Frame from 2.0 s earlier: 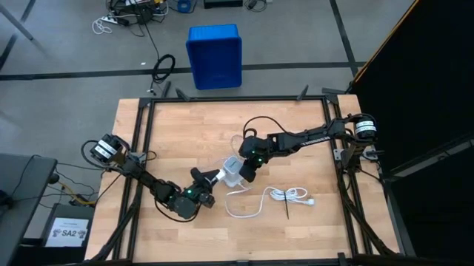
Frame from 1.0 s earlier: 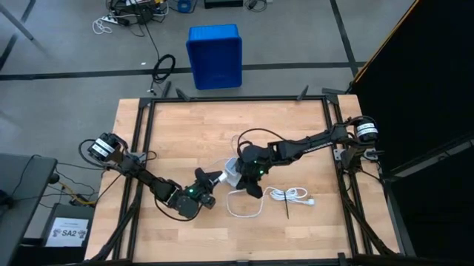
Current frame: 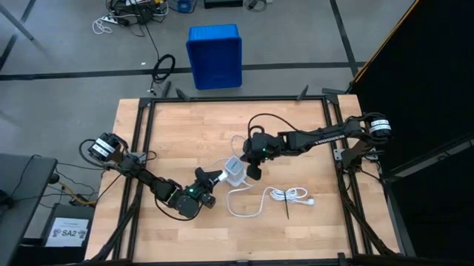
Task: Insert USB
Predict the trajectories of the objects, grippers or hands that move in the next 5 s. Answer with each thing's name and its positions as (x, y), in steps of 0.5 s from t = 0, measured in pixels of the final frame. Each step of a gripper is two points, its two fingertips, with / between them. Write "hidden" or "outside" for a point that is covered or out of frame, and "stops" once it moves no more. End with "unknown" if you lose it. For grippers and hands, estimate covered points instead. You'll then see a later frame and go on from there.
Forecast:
white charger with thin USB cable: (223, 176) (221, 175) (218, 174) (217, 175) (217, 177) (218, 180) (219, 182) stops
robot's left gripper: (221, 172)/(221, 175) (220, 170)/(220, 173) (217, 166)/(217, 169) (219, 168)/(219, 171) (218, 170)/(218, 173) (218, 175)/(218, 175) (218, 175)/(218, 175) (219, 175)/(219, 175) (219, 176)/(219, 176) (217, 174)/(217, 174) (213, 180)/(213, 182)
robot's right gripper: (240, 160)/(240, 160) (238, 167)/(238, 166) (239, 173)/(239, 173) (239, 173)/(239, 173) (239, 169)/(239, 169) (240, 161)/(240, 161) (233, 187)/(233, 183) (224, 187)/(222, 176) (220, 185)/(218, 177) (219, 183)/(219, 179) (218, 186)/(218, 181)

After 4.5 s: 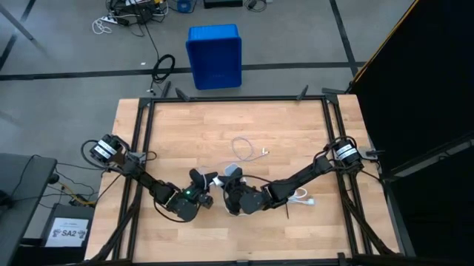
white charger with thin USB cable: (218, 181) (217, 184) (216, 187) (216, 189) (216, 190) (217, 190) (218, 188) (219, 187) (221, 193) (222, 202) (221, 204)
robot's left gripper: (217, 174)/(217, 174) (213, 180)/(213, 182) (217, 182)/(218, 187) (219, 181)/(220, 187) (219, 181)/(220, 187) (220, 182)/(221, 188) (221, 187)/(221, 192) (222, 189)/(221, 194) (218, 191)/(217, 196) (214, 187)/(214, 194) (212, 184)/(211, 190)
robot's right gripper: (219, 183)/(219, 179) (218, 186)/(218, 181) (215, 195)/(215, 191) (217, 196)/(216, 194) (220, 198)/(219, 193) (217, 193)/(216, 186) (217, 189)/(216, 184) (218, 188)/(217, 184) (217, 191)/(216, 187) (218, 204)/(217, 198) (220, 211)/(217, 205)

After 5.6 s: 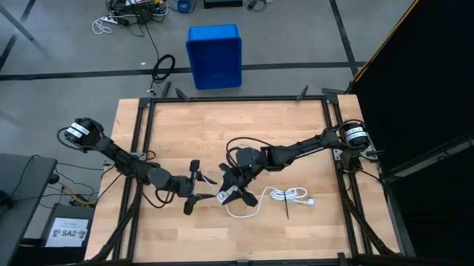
white charger with thin USB cable: (222, 197) (226, 202) (223, 194) (223, 194) (223, 194) (222, 194) (222, 194) (222, 194) (221, 193) (218, 187) (214, 181)
robot's left gripper: (217, 185)/(215, 196) (225, 191)/(221, 202) (227, 194)/(222, 205) (226, 193)/(221, 204) (229, 194)/(223, 204) (227, 197)/(222, 203) (227, 196)/(221, 204) (226, 195)/(221, 202) (226, 194)/(223, 200) (221, 192)/(218, 198) (217, 180)/(215, 187)

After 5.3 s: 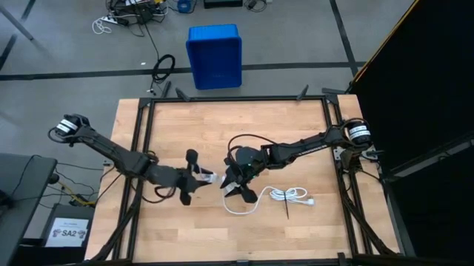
robot's left gripper: (212, 175)/(211, 181) (203, 171)/(204, 177) (211, 175)/(213, 181) (215, 177)/(217, 183) (215, 177)/(218, 183) (213, 174)/(216, 180) (211, 174)/(214, 179) (212, 171)/(215, 177) (208, 171)/(211, 177) (202, 171)/(204, 178) (205, 168)/(206, 176)
robot's right gripper: (225, 197)/(222, 190) (226, 183)/(224, 175) (234, 176)/(233, 170) (240, 171)/(240, 166) (243, 177)/(243, 177) (242, 179)/(242, 179) (241, 177)/(241, 177) (239, 177)/(239, 177) (243, 175)/(243, 175) (230, 175)/(229, 172) (221, 180)/(219, 166)

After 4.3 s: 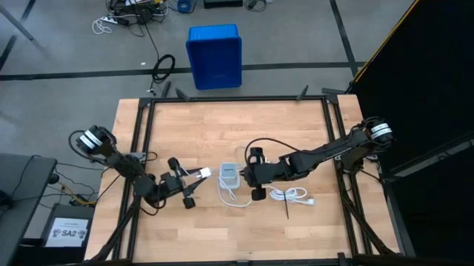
white charger with thin USB cable: (205, 172) (208, 172) (211, 171) (215, 169) (217, 167) (217, 163) (218, 159) (219, 157) (217, 151) (216, 143) (216, 140)
robot's left gripper: (202, 170)/(205, 177) (203, 171)/(205, 178) (208, 167)/(208, 174) (213, 164)/(214, 172) (215, 164)/(216, 173) (218, 168)/(219, 179) (208, 172)/(209, 183) (203, 192)/(201, 204) (197, 178)/(197, 189) (197, 184)/(196, 194) (192, 208)/(186, 219)
robot's right gripper: (239, 174)/(239, 174) (222, 178)/(220, 169) (220, 179)/(218, 163) (219, 175)/(217, 161) (219, 170)/(218, 164) (218, 167)/(218, 160) (221, 163)/(221, 157) (220, 162)/(221, 156) (218, 153)/(218, 147) (218, 146)/(219, 140) (219, 139)/(220, 133)

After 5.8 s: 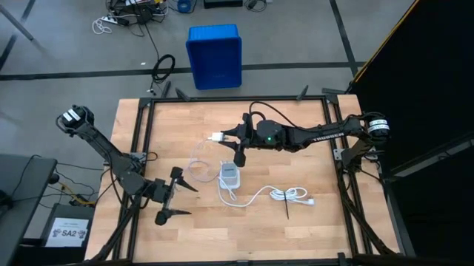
white charger with thin USB cable: (218, 137) (217, 140) (217, 143) (217, 143) (216, 149) (213, 160) (213, 162) (213, 164) (213, 164) (209, 168) (207, 171)
robot's left gripper: (197, 193)/(191, 213) (191, 196)/(184, 217) (195, 199)/(195, 200) (199, 177)/(199, 189) (204, 170)/(206, 185) (208, 161)/(210, 176) (209, 153)/(211, 168) (213, 158)/(214, 172) (214, 161)/(214, 168) (207, 165)/(207, 172) (208, 172)/(208, 179)
robot's right gripper: (219, 140)/(221, 135) (219, 144)/(220, 138) (219, 147)/(220, 141) (219, 147)/(220, 142) (221, 151)/(222, 146) (216, 164)/(216, 159) (215, 167)/(215, 161) (215, 167)/(215, 161) (215, 167)/(215, 162) (218, 172)/(217, 160) (227, 165)/(227, 158)

